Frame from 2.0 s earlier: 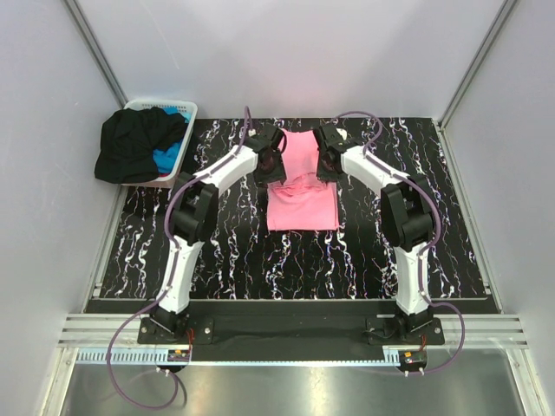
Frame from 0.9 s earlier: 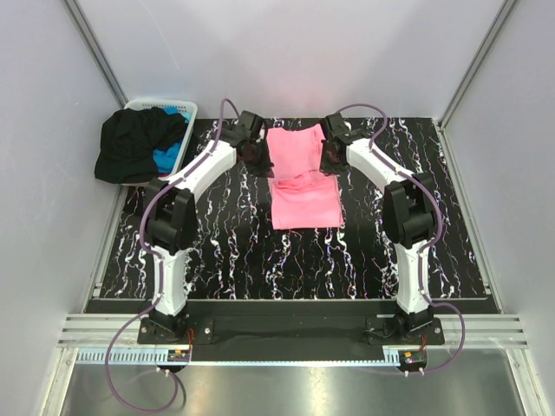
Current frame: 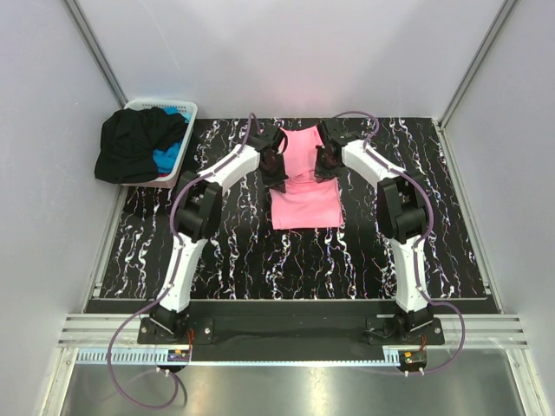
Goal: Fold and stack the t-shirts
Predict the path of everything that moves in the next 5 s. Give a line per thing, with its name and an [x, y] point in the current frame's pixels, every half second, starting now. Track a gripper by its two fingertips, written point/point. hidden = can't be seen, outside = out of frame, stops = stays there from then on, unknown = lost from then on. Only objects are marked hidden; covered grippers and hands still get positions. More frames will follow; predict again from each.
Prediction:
pink t-shirt: [303, 179] [300, 178] [298, 176] [287, 177] stops
robot's left gripper: [284, 190]/[284, 190] [278, 183]/[278, 183] [273, 180]/[273, 180] [259, 179]/[278, 174] [239, 185]/[263, 179] [236, 231]/[256, 223] [238, 226]/[249, 221] [237, 217]/[246, 211] [239, 219]/[246, 214] [244, 223]/[249, 219] [246, 220]/[248, 218]
robot's right gripper: [319, 181]/[319, 181] [317, 178]/[317, 178] [324, 175]/[324, 175] [335, 171]/[335, 171] [339, 169]/[342, 170] [317, 216]/[319, 217] [307, 217]/[308, 217] stops

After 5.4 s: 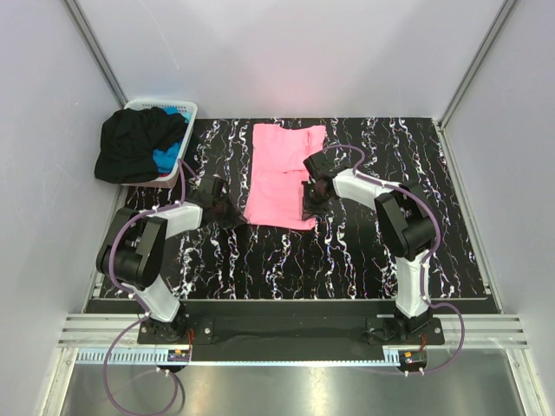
robot's left gripper: [245, 220]/[245, 220] [239, 213]/[239, 213] [232, 217]/[235, 216] [221, 222]/[240, 215] [231, 227]/[249, 219] [234, 221]/[250, 212] [243, 215]/[256, 204] [248, 214]/[259, 203] [247, 215]/[258, 205] [243, 220]/[251, 213] [245, 219]/[245, 219]
robot's right gripper: [304, 218]/[304, 218] [304, 217]/[304, 217] [306, 215]/[306, 215] [310, 214]/[310, 214] [314, 214]/[322, 215] [317, 223]/[328, 225] [311, 217]/[319, 220] [309, 216]/[316, 219] [310, 219]/[315, 221] stops

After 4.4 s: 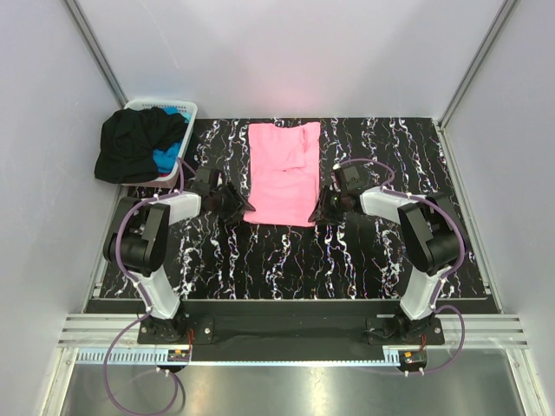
pink t-shirt: [283, 174] [283, 175] [284, 185] [285, 197] [286, 209] [288, 205] [290, 197] [292, 184] [292, 167] [292, 158] [292, 158]
robot's left gripper: [244, 218]/[253, 209] [244, 220]/[245, 219] [245, 219]/[245, 219] [242, 239]/[242, 239] [243, 252]/[243, 252] [237, 241]/[237, 241] [248, 199]/[248, 199] [253, 161]/[253, 161] [247, 148]/[259, 141] [241, 151]/[260, 138] [255, 133]/[271, 119]
robot's right gripper: [310, 220]/[315, 222] [311, 222]/[314, 223] [313, 223]/[313, 223] [318, 239]/[318, 239] [320, 254]/[320, 254] [324, 235]/[324, 235] [318, 211]/[318, 211] [320, 166]/[320, 166] [315, 137]/[317, 137] [313, 140]/[322, 143] [313, 142]/[322, 145]

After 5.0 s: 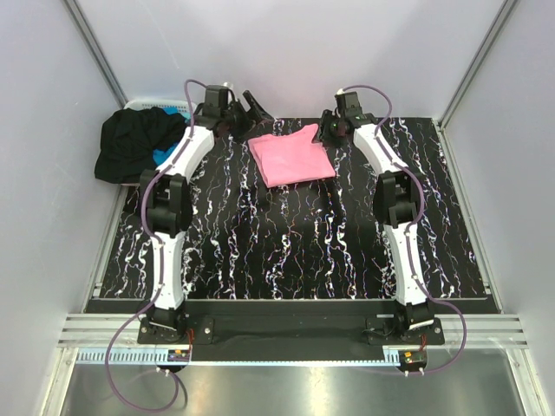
pink t-shirt: [292, 158] [292, 159] [292, 159] [294, 165] [287, 184] [279, 202] [278, 202] [278, 202] [278, 202] [277, 200] [276, 197]
robot's left gripper: [256, 135]/[273, 120] [267, 178]/[285, 165] [251, 183]/[273, 173] [248, 186]/[272, 182] [236, 209]/[260, 204] [225, 225]/[251, 220] [226, 194]/[254, 187] [243, 199]/[259, 193] [254, 192]/[269, 185] [248, 196]/[263, 189] [236, 193]/[251, 187]
robot's right gripper: [313, 142]/[322, 145] [305, 151]/[312, 153] [307, 167]/[313, 169] [306, 176]/[311, 178] [306, 199]/[310, 201] [310, 216]/[315, 217] [309, 199]/[314, 200] [301, 184]/[307, 185] [297, 185]/[302, 186] [296, 185]/[301, 185] [302, 180]/[306, 181]

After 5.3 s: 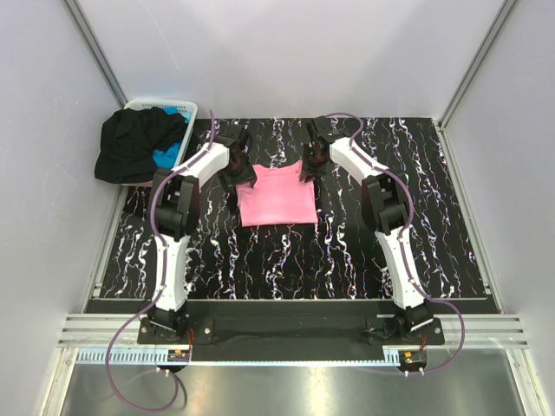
pink t-shirt: [276, 195] [276, 195] [276, 195] [277, 195] [276, 196] [274, 197] [270, 199] [266, 202] [266, 202] [266, 202] [270, 197]
robot's left gripper: [234, 192]/[250, 186] [224, 176]/[242, 168] [248, 214]/[266, 207] [245, 218]/[263, 213] [240, 219]/[259, 213] [230, 219]/[251, 214] [210, 212]/[232, 205] [221, 209]/[242, 198] [224, 202]/[245, 190] [223, 201]/[243, 187] [218, 199]/[238, 184]
robot's right gripper: [303, 180]/[306, 181] [312, 171]/[317, 171] [302, 199]/[307, 199] [302, 208]/[306, 208] [305, 207]/[309, 208] [316, 210]/[321, 211] [324, 205]/[334, 208] [303, 213]/[315, 216] [298, 210]/[308, 213] [294, 205]/[302, 207] [294, 207]/[294, 207]

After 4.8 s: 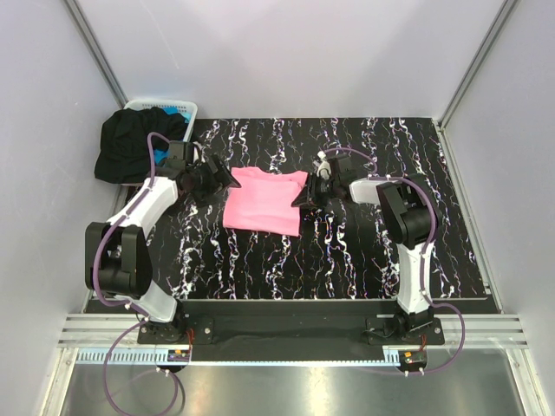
pink t-shirt: [266, 202] [279, 188] [294, 171] [326, 146] [362, 142] [390, 143] [408, 144] [413, 144] stops
robot's left gripper: [219, 200]/[239, 185] [215, 199]/[235, 183] [211, 201]/[232, 186] [209, 204]/[230, 190] [210, 201]/[231, 187] [210, 201]/[231, 186] [211, 200]/[232, 185] [219, 196]/[240, 182] [218, 203]/[239, 189] stops
robot's right gripper: [293, 205]/[296, 206] [303, 197]/[303, 197] [323, 167]/[323, 167] [356, 148]/[356, 148] [391, 142]/[391, 142] [416, 146]/[416, 146] [442, 147]/[442, 147] [438, 142]/[445, 145] [417, 130]/[425, 133] [397, 136]/[405, 139] [392, 151]/[399, 155]

